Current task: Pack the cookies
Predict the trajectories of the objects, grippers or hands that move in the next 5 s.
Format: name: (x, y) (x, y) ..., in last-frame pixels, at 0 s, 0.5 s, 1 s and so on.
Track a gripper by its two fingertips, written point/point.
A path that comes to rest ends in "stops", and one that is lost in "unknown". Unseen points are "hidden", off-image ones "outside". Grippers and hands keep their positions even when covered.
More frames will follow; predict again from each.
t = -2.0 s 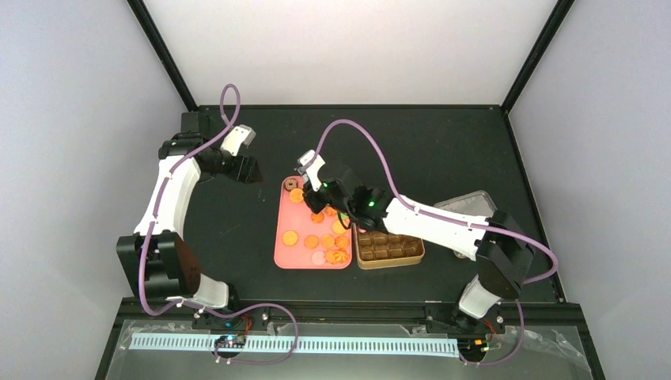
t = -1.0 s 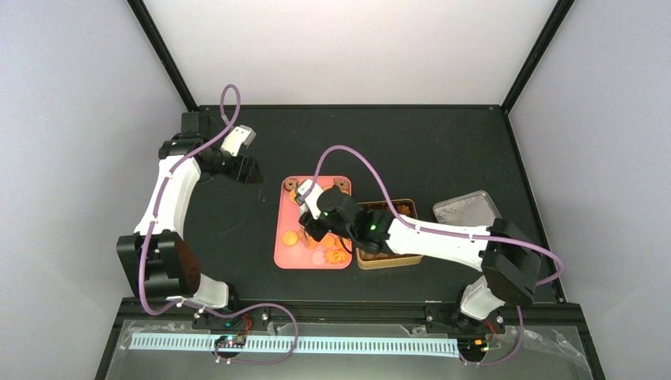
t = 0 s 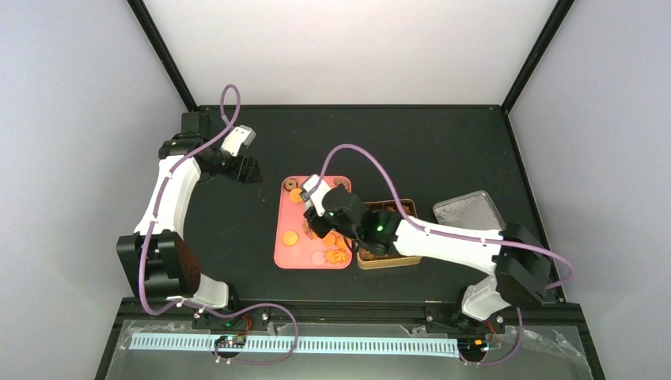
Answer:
white-handled tongs: (315, 222) (377, 196) (390, 206) (394, 206) (393, 202) (372, 202) (325, 218) (323, 225) (322, 225) (318, 226) (314, 228)
round orange cookie: (310, 232) (371, 207) (387, 218) (392, 223) (393, 223) (393, 223) hidden hidden hidden hidden hidden
right gripper: (310, 226)/(319, 230) (375, 201)/(384, 206) (386, 209)/(396, 214) (390, 208)/(400, 213) (390, 202)/(400, 207) (371, 202)/(382, 208) (317, 220)/(330, 221) (314, 224)/(328, 222) (312, 225)/(326, 219) (308, 227)/(322, 221) (303, 229)/(317, 222)

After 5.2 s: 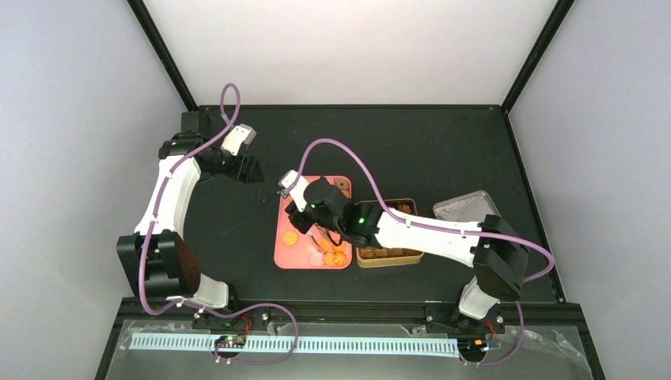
white-handled tongs: (312, 229) (310, 228) (311, 225) (313, 224) (317, 228) (317, 228) (337, 206) (398, 208) (412, 208) (414, 206) (412, 202)
round orange cookie: (325, 245) (322, 245) (322, 245) (322, 245) (323, 245) (324, 245) (338, 221) (393, 227) (407, 228) (411, 227) (409, 221)
right gripper: (301, 230)/(316, 223) (299, 229)/(315, 223) (302, 227)/(316, 224) (306, 226)/(319, 225) (311, 229)/(322, 227) (312, 229)/(321, 227) (337, 201)/(346, 206) (396, 204)/(405, 208) (408, 203)/(418, 207) (409, 199)/(419, 203) (408, 196)/(419, 200)

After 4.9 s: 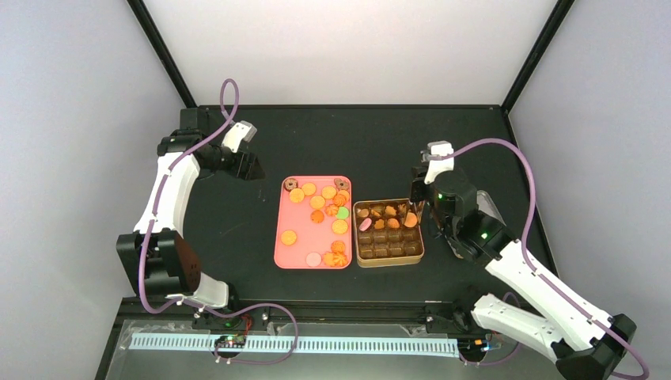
white-handled tongs: (413, 203) (408, 202) (406, 200) (405, 200) (403, 201) (403, 201) (402, 201) (400, 197) (389, 179) (343, 190) (323, 190)
left gripper: (263, 177)/(263, 173) (264, 177)/(264, 173) (264, 177)/(264, 173) (265, 178)/(265, 174) (266, 178)/(266, 174) (266, 178)/(266, 174) (266, 178)/(266, 174) (267, 178)/(267, 174) (276, 188)/(279, 184) (295, 211)/(297, 196) (304, 221)/(308, 207)
right gripper: (409, 196)/(419, 200) (405, 196)/(416, 200) (407, 192)/(417, 200) (417, 189)/(423, 210) (421, 193)/(421, 220) (412, 195)/(415, 223) (405, 196)/(410, 222) (405, 189)/(412, 213) (403, 172)/(411, 190) (356, 174)/(362, 189) (336, 170)/(342, 186)

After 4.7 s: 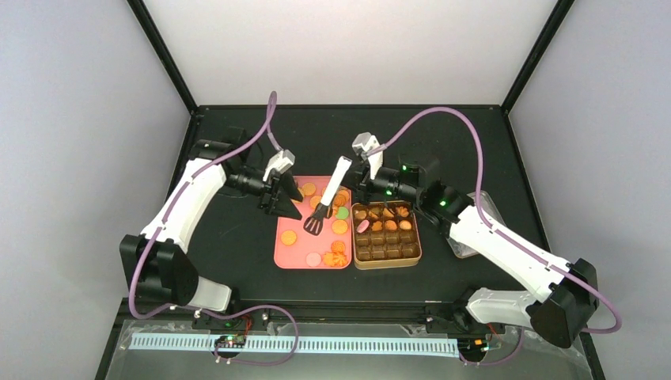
white-handled tongs: (328, 194) (320, 188) (314, 189) (315, 189) (315, 196) (324, 195) (330, 211) (334, 231) (337, 238) (340, 243) (342, 245)
left gripper: (301, 218)/(303, 199) (306, 223)/(310, 210) (307, 226)/(311, 214) (307, 229)/(311, 217) (308, 233)/(313, 215) (307, 237)/(313, 218) (297, 226)/(300, 213) (285, 213)/(287, 207) stops
right gripper: (341, 175)/(346, 189) (333, 168)/(340, 185) (327, 168)/(328, 185) (328, 168)/(316, 200) (322, 179)/(312, 196) (326, 181)/(318, 193) (328, 203)/(329, 212) (328, 229)/(338, 235) (331, 238)/(343, 244) (334, 243)/(346, 249) (337, 245)/(348, 251)

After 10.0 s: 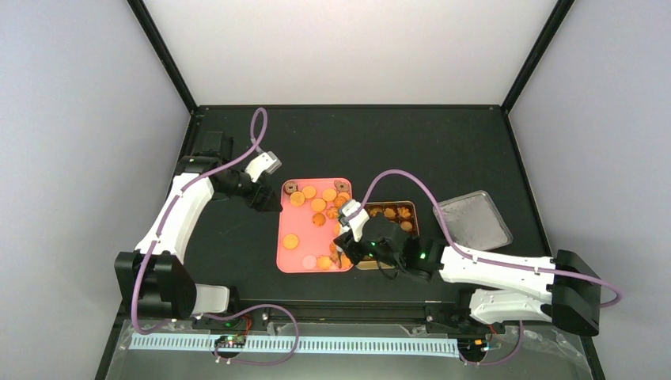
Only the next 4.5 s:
white-handled tongs: (342, 246) (342, 244) (357, 231) (366, 228) (367, 229) (370, 224) (359, 221) (337, 225) (332, 227) (331, 228)
orange flower-shaped cookie: (344, 259) (344, 259) (356, 244) (363, 240) stops
right gripper: (338, 244)/(348, 250) (338, 241)/(347, 248) (355, 228)/(365, 234) (363, 225)/(372, 231) (364, 225)/(374, 232) (367, 220)/(378, 228) (355, 215)/(367, 224) (332, 223)/(344, 229) (327, 225)/(340, 231) (325, 225)/(339, 231)

